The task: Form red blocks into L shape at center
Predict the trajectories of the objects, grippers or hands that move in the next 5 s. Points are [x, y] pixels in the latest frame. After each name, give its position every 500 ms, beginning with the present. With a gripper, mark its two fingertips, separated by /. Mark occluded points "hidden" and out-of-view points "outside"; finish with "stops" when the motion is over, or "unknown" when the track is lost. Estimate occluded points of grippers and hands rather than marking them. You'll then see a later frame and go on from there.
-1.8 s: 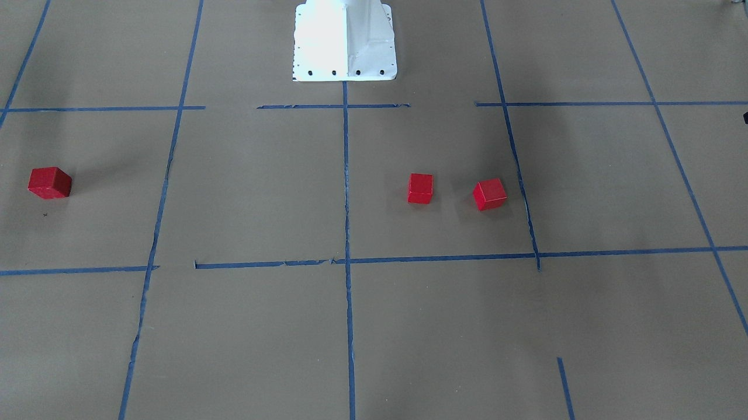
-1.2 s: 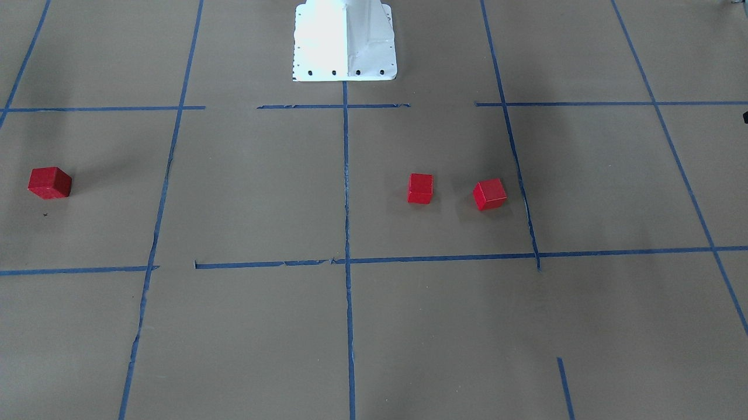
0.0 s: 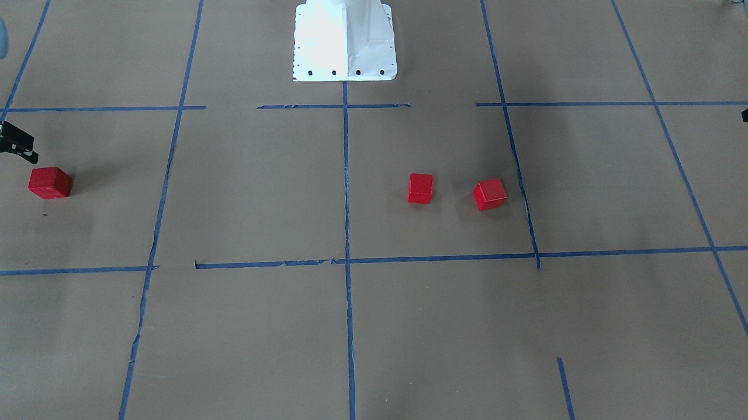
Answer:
red cube: [50, 183] [50, 183] [50, 183] [51, 183] [83, 179] [115, 175] [149, 170] [230, 172] [311, 173] [340, 172] [345, 171]
robot's right gripper: [36, 161]/outside [58, 165]/[11, 171] [65, 176]/[19, 182] [64, 179]/[19, 184] [69, 180]/[27, 184] [72, 185]/[45, 189] [159, 169]/[134, 174] [272, 159]/[248, 162] [334, 175]/[311, 174] [355, 176]/[333, 175] [357, 174]/[335, 173]

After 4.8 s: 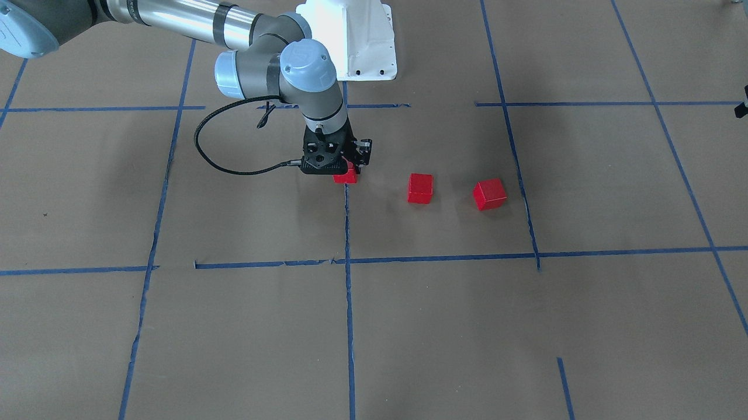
red cube: [421, 189] [421, 189] [421, 189] [421, 189] [421, 189] [421, 189] [421, 189] [421, 189] [421, 189] [410, 191] [381, 197]
robot's left gripper: outside/[740, 118] outside/[740, 118] outside/[739, 119] [733, 150]/[690, 140] [601, 165]/[564, 153] [485, 173]/[446, 162] [448, 182]/[409, 174] [446, 191]/[407, 185] [439, 194]/[404, 189] [419, 197]/[395, 194] [385, 204]/[361, 202]
robot's right gripper: [357, 174]/[335, 174] [360, 174]/[332, 174] [369, 169]/[330, 170] [350, 155]/[308, 157] [302, 138]/[258, 142] [280, 129]/[238, 134] [235, 130]/[192, 131] [211, 134]/[169, 134] stops

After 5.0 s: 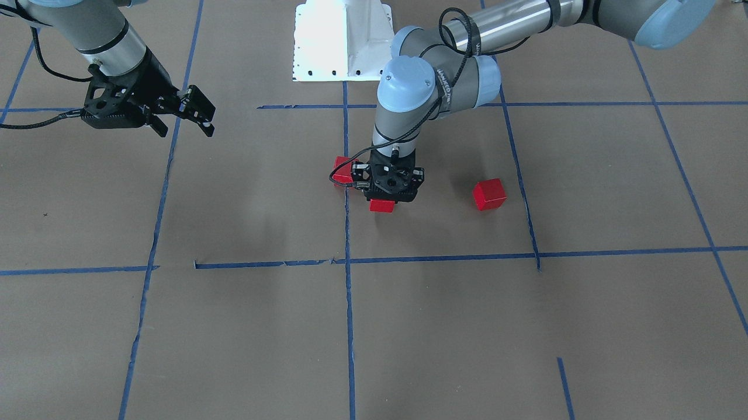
red cube: [382, 197] [370, 195] [358, 192] [346, 190] stops
robot's left gripper: [387, 204]/[363, 202] [363, 200]/[339, 198] [356, 195]/[332, 194] [356, 194]/[332, 193] [356, 194]/[333, 193] [358, 194]/[334, 193] [367, 191]/[327, 190] [387, 188]/[345, 187] [456, 188]/[414, 190] [507, 189]/[468, 198] [515, 190]/[477, 200]

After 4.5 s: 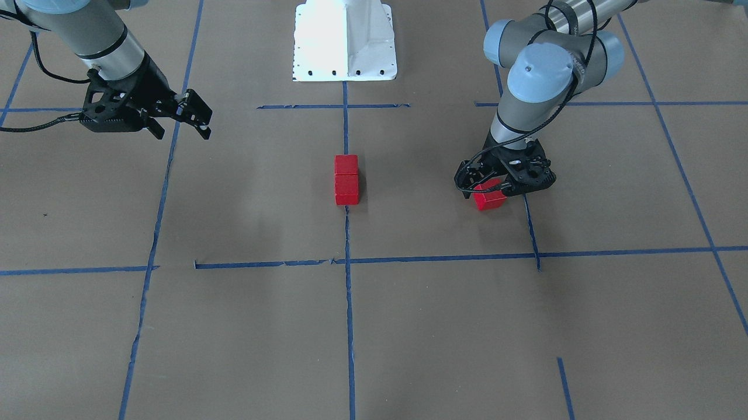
red cube: [490, 194] [490, 194] [491, 194] [492, 195] [490, 195] [489, 195] [470, 190] [443, 184] [420, 180] [404, 181] [388, 182]
robot's left gripper: [506, 189]/[467, 198] [514, 190]/[477, 200] [515, 193]/[478, 203] [513, 199]/[476, 208] [510, 198]/[475, 207] [505, 196]/[472, 204] [487, 197]/[466, 203] [460, 190]/[441, 202] [423, 172]/[413, 191] [408, 173]/[407, 195] [390, 174]/[392, 196]

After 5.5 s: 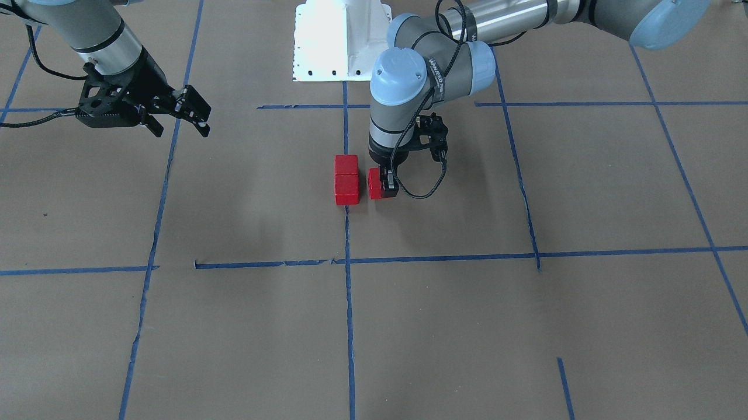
robot's left gripper: [378, 173]/[380, 194] [373, 174]/[375, 194] [373, 176]/[376, 196] [372, 178]/[375, 198] [371, 177]/[373, 198] [371, 178]/[373, 199] [370, 179]/[373, 201] [369, 171]/[372, 205] [376, 164]/[377, 199] [431, 132]/[417, 165] [500, 129]/[472, 152]
robot's right gripper: [207, 135]/[164, 135] [206, 135]/[163, 135] [206, 135]/[163, 135] [206, 135]/[163, 135] [206, 135]/[163, 135] [206, 135]/[163, 135] [206, 135]/[163, 135] [206, 135]/[163, 135] [205, 135]/[163, 135] [186, 136]/[142, 135] [120, 155]/[71, 157]

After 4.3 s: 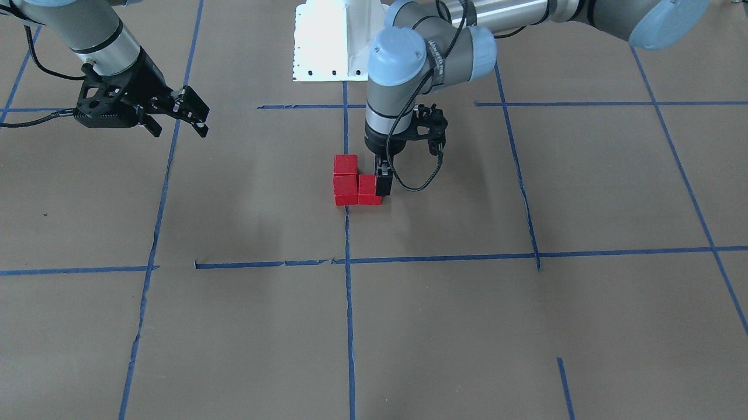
robot's left gripper: [407, 143]/[399, 178] [469, 127]/[446, 154] [568, 139]/[531, 154] [684, 135]/[639, 140] outside/[737, 123] outside stops
robot's right gripper: [199, 135]/[156, 135] [152, 145]/[105, 146] [51, 164]/outside outside outside outside outside stops

